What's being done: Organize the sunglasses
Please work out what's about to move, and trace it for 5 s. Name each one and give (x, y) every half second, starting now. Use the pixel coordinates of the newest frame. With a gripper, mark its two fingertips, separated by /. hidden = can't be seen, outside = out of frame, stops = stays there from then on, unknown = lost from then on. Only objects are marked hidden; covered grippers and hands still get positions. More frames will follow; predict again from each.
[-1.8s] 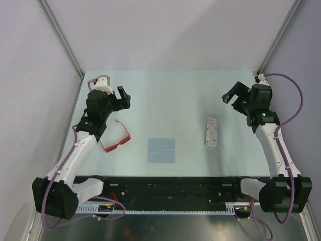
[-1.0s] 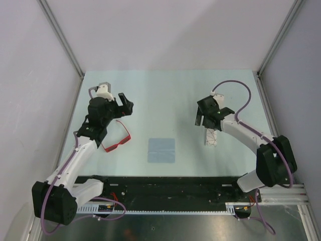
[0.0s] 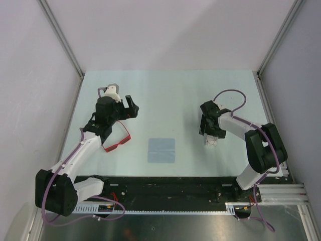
white patterned glasses case: (212, 132) (212, 132) (194, 118) (178, 107) (175, 107) (174, 107) (175, 106) (175, 108) (176, 110) (179, 108) (180, 111)
robot's left gripper: (122, 109)/(138, 107) (123, 109)/(138, 107) (141, 93)/(153, 94) (165, 99)/(173, 100) (169, 97)/(175, 99) (170, 94)/(173, 97) (171, 95)/(172, 96) (169, 96)/(170, 97) (166, 99)/(166, 101) (159, 99)/(162, 101) (146, 96)/(152, 97)
robot's right gripper: (205, 134)/(218, 137) (206, 135)/(216, 137) (189, 116)/(198, 117) (176, 114)/(183, 112) (172, 115)/(179, 112) (172, 115)/(178, 112) (172, 115)/(179, 112) (174, 118)/(179, 114) (175, 120)/(181, 116) (177, 119)/(183, 116) (180, 116)/(187, 116)

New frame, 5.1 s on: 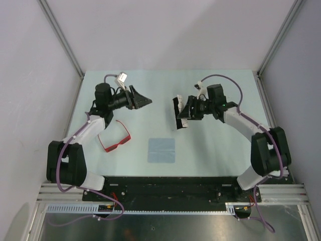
white patterned glasses case: (181, 112) (172, 119) (176, 120) (177, 119) stops
robot's left gripper: (146, 100)/(151, 100) (145, 111)/(151, 110) (146, 112)/(152, 111) (150, 115)/(157, 114) (166, 117)/(174, 116) (165, 119)/(175, 118) (152, 114)/(162, 112) (154, 115)/(164, 112) (162, 115)/(169, 112) (166, 115)/(170, 114) (165, 114)/(170, 113)
robot's right gripper: (178, 117)/(183, 118) (173, 121)/(176, 123) (177, 121)/(181, 124) (178, 120)/(182, 123) (178, 120)/(184, 124) (179, 118)/(186, 121) (171, 124)/(183, 121) (175, 124)/(184, 122) stops

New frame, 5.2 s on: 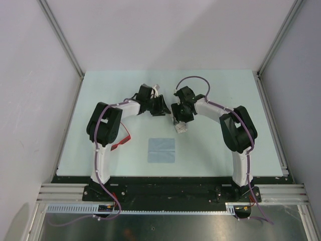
robot's left gripper: (165, 115)/(171, 113) (166, 114)/(171, 113) (166, 113)/(171, 112) (166, 113)/(172, 112) (168, 114)/(176, 113) (170, 115)/(175, 114) (170, 115)/(176, 114) (169, 115)/(176, 114) (166, 114)/(177, 114) (166, 114)/(177, 113) (167, 117)/(176, 117)
robot's right gripper: (175, 124)/(183, 122) (175, 124)/(183, 122) (176, 118)/(183, 118) (178, 119)/(184, 121) (178, 118)/(183, 121) (178, 119)/(184, 121) (181, 119)/(189, 121) (185, 118)/(194, 120) (182, 111)/(192, 112) (178, 115)/(181, 115) (180, 121)/(182, 121)

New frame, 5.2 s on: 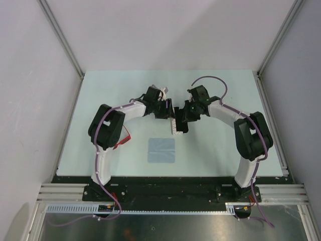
robot's left gripper: (168, 118)/(175, 118) (169, 118)/(176, 118) (161, 112)/(172, 111) (145, 133)/(156, 132) (145, 137)/(154, 136) (145, 140)/(154, 138) (147, 138)/(154, 136) (149, 138)/(154, 137) (151, 138)/(153, 138) (152, 138)/(152, 138) (151, 140)/(151, 140)
robot's right gripper: (183, 121)/(184, 121) (185, 120)/(188, 120) (174, 113)/(180, 114) (170, 131)/(177, 130) (173, 139)/(177, 138) (173, 139)/(177, 139) (172, 138)/(175, 138) (172, 139)/(174, 138) stops

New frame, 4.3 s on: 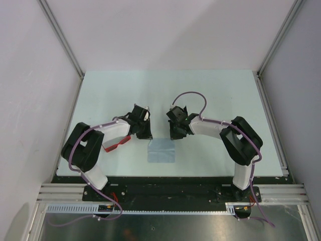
blue cleaning cloth: (161, 151) (161, 151) (161, 151) (161, 153) (161, 155) (161, 156) stops
robot's left gripper: (152, 138)/(152, 138) (151, 139)/(151, 139) (151, 139)/(151, 139) (151, 144)/(151, 144) (152, 147)/(152, 147) (152, 147)/(152, 147) (148, 148)/(155, 149) (151, 150)/(153, 150) (152, 153)/(154, 153) (150, 157)/(152, 157) (149, 156)/(152, 156)
robot's right gripper: (172, 139)/(172, 139) (173, 140)/(173, 140) (172, 140)/(172, 140) (172, 144)/(172, 144) (173, 146)/(173, 146) (172, 148)/(173, 148) (171, 148)/(174, 147) (171, 149)/(172, 148) (171, 153)/(172, 152) (172, 157)/(173, 156) (173, 157)/(175, 156)

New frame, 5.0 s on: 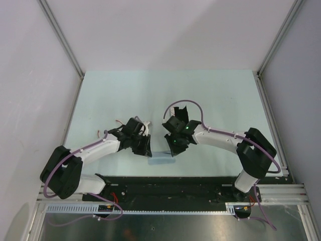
robot's left gripper: (149, 155)/(152, 155) (148, 149)/(150, 149) (146, 148)/(149, 148) (145, 149)/(148, 149) (145, 149)/(149, 149) (146, 154)/(150, 154) (145, 156)/(149, 156) (146, 156)/(149, 155) (148, 155)/(150, 154) stops
robot's right gripper: (173, 155)/(174, 154) (167, 151)/(168, 150) (164, 152)/(164, 152) (164, 156)/(165, 156) (164, 152)/(168, 150) (169, 151)/(173, 150) (174, 151)/(179, 149) (175, 152)/(179, 151) (173, 151)/(177, 150) (174, 150)/(178, 149) (171, 152)/(175, 151)

